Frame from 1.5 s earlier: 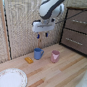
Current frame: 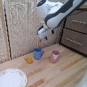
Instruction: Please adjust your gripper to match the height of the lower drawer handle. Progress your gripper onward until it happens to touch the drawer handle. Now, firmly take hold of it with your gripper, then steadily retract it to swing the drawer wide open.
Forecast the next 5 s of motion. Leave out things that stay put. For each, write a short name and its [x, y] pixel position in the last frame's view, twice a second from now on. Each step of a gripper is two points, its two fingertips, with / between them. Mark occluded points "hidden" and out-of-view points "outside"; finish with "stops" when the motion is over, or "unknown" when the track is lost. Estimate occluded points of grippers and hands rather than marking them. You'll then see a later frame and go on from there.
brown fabric drawer with metal handle: [75, 41] [75, 41] [75, 41] [75, 41] [75, 41] [75, 41] [75, 41] [75, 41] [75, 41] [74, 43] [72, 44]
gripper: [52, 33]/[47, 38] [57, 32]/[52, 38] [61, 32]/[56, 39] [65, 33]/[61, 39] [69, 34]/[65, 41] [72, 37]/[69, 43] [75, 37]/[71, 43] [76, 40]/[72, 45] [76, 41]/[75, 43] [73, 42]/[72, 43] [68, 45]/[68, 46]

